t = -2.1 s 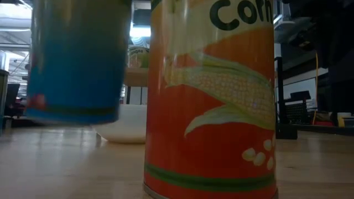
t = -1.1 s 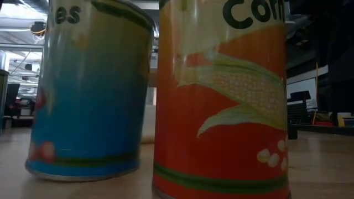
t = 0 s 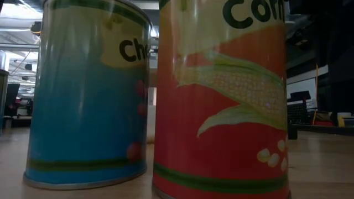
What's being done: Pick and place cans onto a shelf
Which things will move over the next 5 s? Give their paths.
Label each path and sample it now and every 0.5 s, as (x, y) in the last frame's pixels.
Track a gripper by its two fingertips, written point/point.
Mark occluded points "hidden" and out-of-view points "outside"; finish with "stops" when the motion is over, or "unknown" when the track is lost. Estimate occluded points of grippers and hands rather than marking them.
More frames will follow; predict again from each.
blue cherries can: (90, 91) (94, 89) (86, 71) (132, 18) (150, 19) (140, 41) (137, 45) (136, 49) stops
robot's left gripper: (92, 53)/(96, 46) (100, 52)/(101, 52) (100, 36)/(100, 36) outside (146, 9)/(146, 9) (137, 30)/(137, 30) (136, 33)/(136, 33) (136, 39)/(136, 39) (137, 40)/(138, 39) (138, 40)/(138, 38) (125, 15)/(126, 12)
robot's right gripper: (330, 67)/(322, 70) (330, 67)/(322, 70) (330, 67)/(322, 70) (324, 63)/(316, 66) (312, 54)/(304, 58) stops

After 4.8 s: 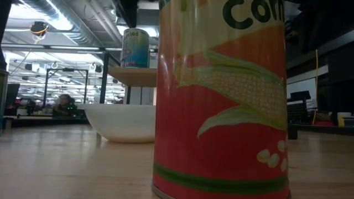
robot's left gripper: (134, 29)/(135, 28) outside outside outside outside outside outside outside outside outside outside

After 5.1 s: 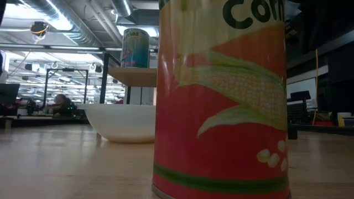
robot's left gripper: outside outside (171, 23)/(171, 23) (167, 42)/(167, 42) (166, 44)/(166, 44) (165, 44)/(166, 44) (169, 43)/(169, 43) (170, 42)/(171, 42) (171, 42)/(171, 42) (174, 40)/(175, 39) (187, 24)/(189, 20)

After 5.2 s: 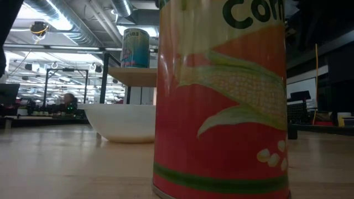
red corn can: (221, 95) (221, 95) (221, 95) (226, 94) (231, 94) (236, 93) (223, 59) (209, 25) (197, 10) (187, 24) (177, 38)
robot's left gripper: (190, 5)/outside outside outside (171, 8)/outside (168, 41)/(184, 29) (173, 38)/(177, 35) (186, 30)/(187, 30) outside outside (169, 22)/(169, 22) (165, 26)/(165, 26)
robot's right gripper: (307, 50)/(300, 54) (306, 50)/(301, 54) (305, 51)/(300, 55) (304, 51)/(298, 55) (304, 51)/(298, 55) (302, 48)/(295, 52) (301, 48)/(294, 52) (299, 46)/(292, 50) (295, 45)/(289, 49) stops

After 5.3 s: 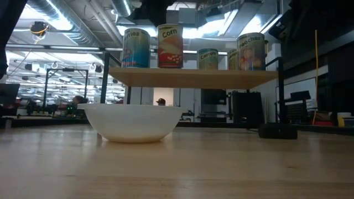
robot's left gripper: (165, 32)/(165, 32) (168, 41)/(168, 41) (167, 42)/(168, 42) (166, 42)/(168, 41) outside outside outside outside stops
robot's right gripper: (294, 45)/(288, 49) (294, 44)/(288, 49) (294, 44)/(287, 49) (294, 44)/(287, 49) (319, 32)/(311, 40) outside outside outside outside outside outside

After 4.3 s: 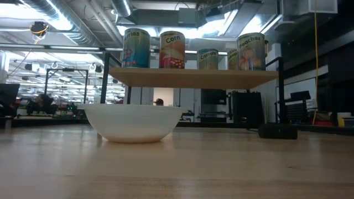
green beans can: hidden hidden hidden hidden hidden hidden hidden hidden (218, 25) (213, 44) (212, 48)
robot's left gripper: outside outside outside outside outside outside outside (224, 6)/(222, 1) (235, 6)/(233, 2) stops
robot's right gripper: outside outside outside outside outside outside outside outside (239, 8)/(239, 8) (228, 26)/(228, 26) (224, 33)/(224, 33)

